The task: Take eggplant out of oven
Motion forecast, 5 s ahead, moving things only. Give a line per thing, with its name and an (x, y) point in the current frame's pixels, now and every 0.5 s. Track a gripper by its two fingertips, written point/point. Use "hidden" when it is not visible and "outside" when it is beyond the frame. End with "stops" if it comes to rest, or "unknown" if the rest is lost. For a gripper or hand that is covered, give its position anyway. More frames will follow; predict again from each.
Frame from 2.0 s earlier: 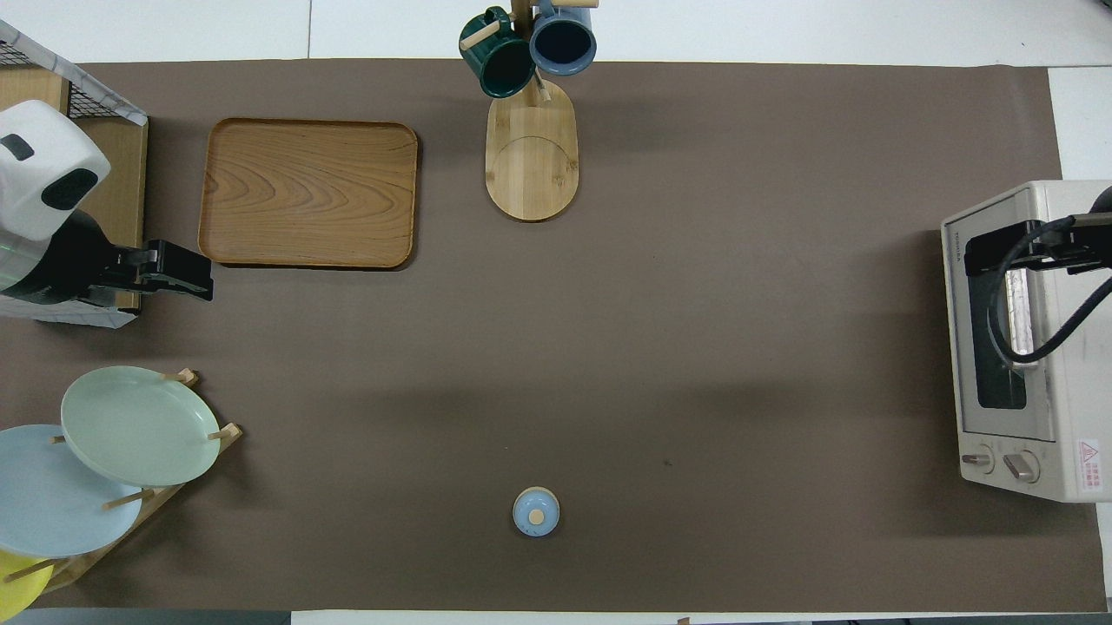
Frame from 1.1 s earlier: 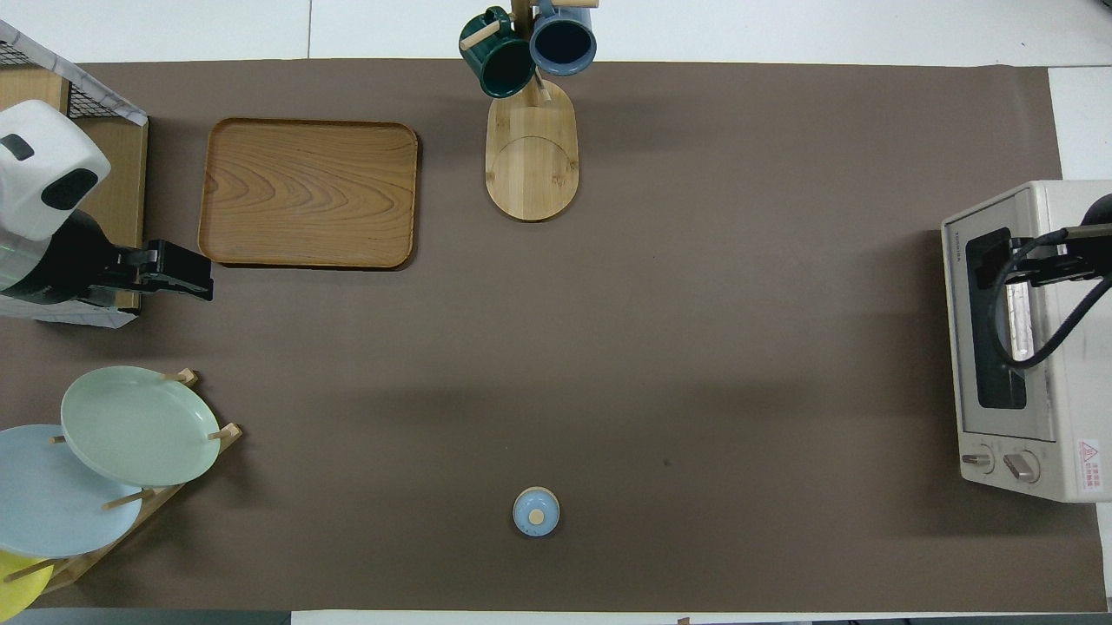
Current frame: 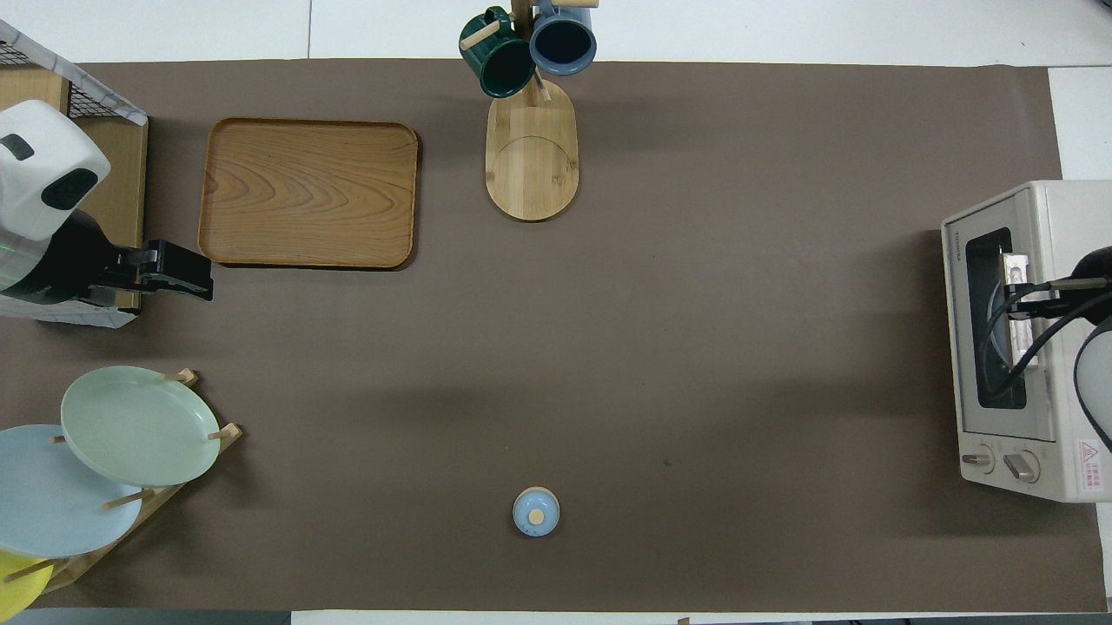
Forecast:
toaster oven door: (1001, 318) (1001, 318) (1000, 318) (992, 319) (966, 321) (919, 325) (903, 326) stops
light blue plate: hidden hidden hidden hidden (1037, 311) hidden hidden hidden (963, 314) (956, 316) (930, 293)
dark purple eggplant: hidden hidden hidden hidden hidden hidden hidden hidden hidden (966, 309) (937, 289)
robot's right gripper: (1015, 311)/(1014, 311) (1017, 325)/(1016, 325) (1014, 330)/(1013, 330) (986, 330)/(986, 331) (918, 320)/(917, 320) (859, 302)/(859, 302) (834, 306)/(833, 306) (883, 305)/(861, 306) (909, 312)/(882, 313) (895, 322)/(878, 323) (860, 311)/(857, 312)

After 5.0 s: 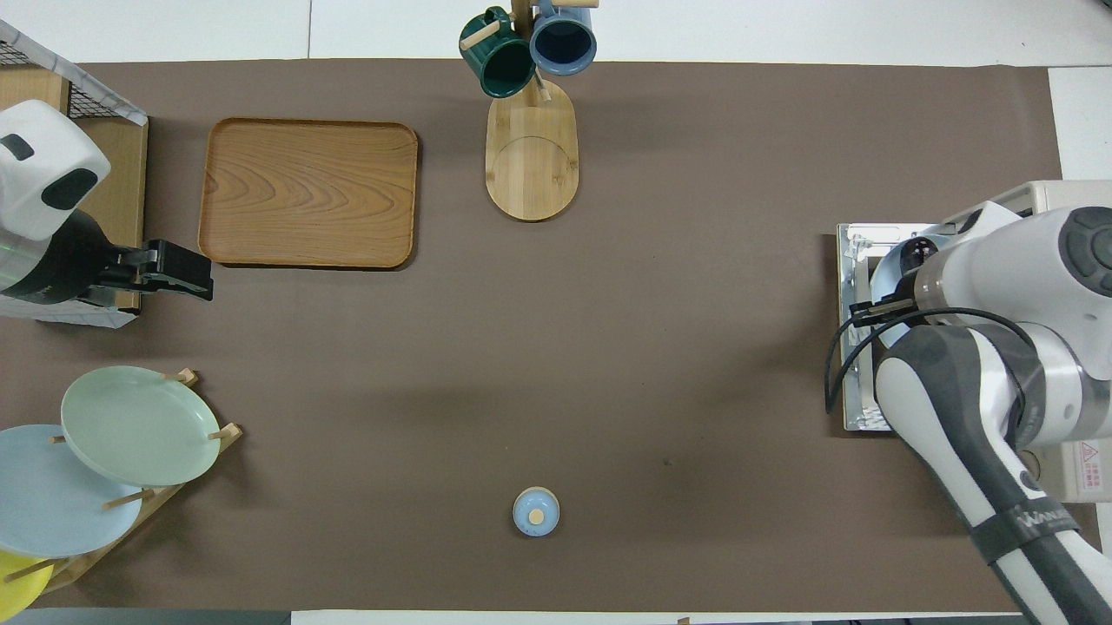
toaster oven door: (900, 326) (900, 326) (900, 326) (900, 326) (900, 326) (900, 326) (900, 326) (900, 326) (900, 326) (916, 325) (973, 320)
light blue plate: (933, 293) (841, 285) (591, 320) (540, 339) (533, 332) stops
dark purple eggplant: (940, 290) (851, 278) (615, 313) (563, 333) (554, 331) stops
robot's left gripper: (193, 285)/(98, 290) (193, 285)/(98, 290) (193, 285)/(98, 290) (193, 285)/(98, 290) (193, 285)/(98, 290) (193, 284)/(98, 290) (194, 283)/(98, 289) (240, 277)/(146, 278) (405, 266)/(324, 271) (532, 275)/(464, 277) (570, 298)/(509, 299)
robot's right gripper: (865, 313)/(861, 313) (686, 309)/(684, 309) (526, 323)/(525, 323) (467, 353)/(466, 353) (467, 325)/(446, 327) (607, 276)/(602, 277) (752, 281)/(751, 281) (827, 313)/(826, 313) (830, 314)/(830, 314) (871, 294)/(870, 294) (956, 285)/(955, 285)

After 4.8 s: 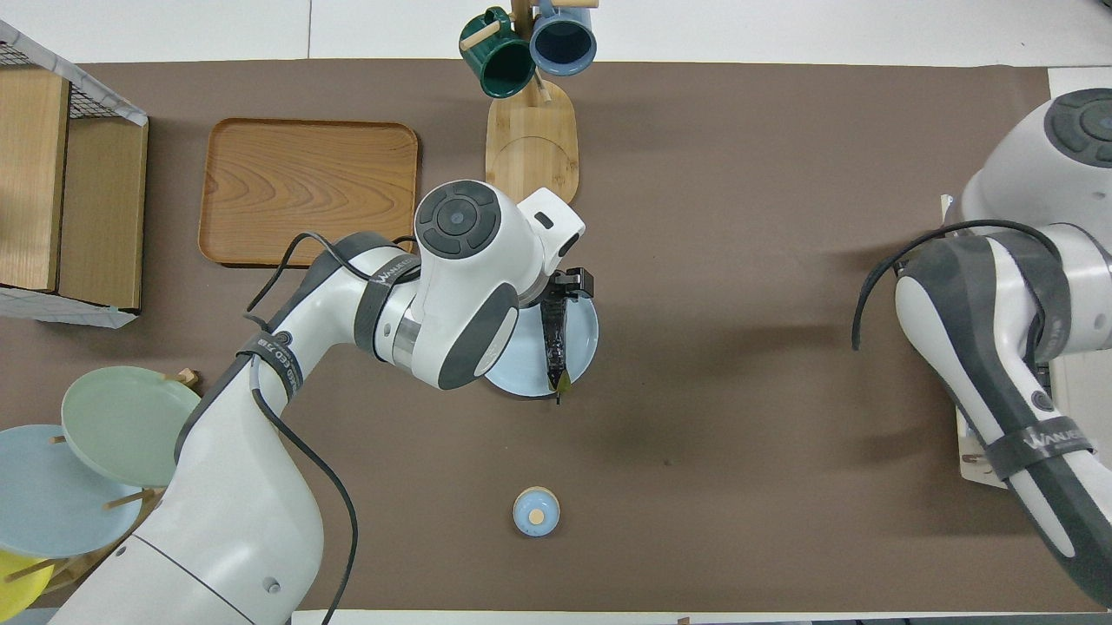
toaster oven door: (959, 321) (999, 318) stops
dark purple eggplant: (554, 330) (554, 330) (532, 317) (415, 250) (319, 204) (293, 193) stops
robot's left gripper: (567, 289)/(504, 290) (579, 316)/(519, 315) (563, 320)/(532, 320) (481, 261)/(459, 263) (314, 194)/(293, 197) (295, 178)/(275, 179) (268, 165)/(205, 168) (168, 209)/(80, 212) (181, 309)/(89, 315) (185, 298)/(89, 306) (190, 298)/(93, 306)
robot's right gripper: (929, 286)/(928, 286) (1010, 297)/(1009, 297) (1032, 273)/(978, 281) (1047, 250)/(962, 262) (1068, 255)/(977, 267) (1067, 261)/(977, 272) stops

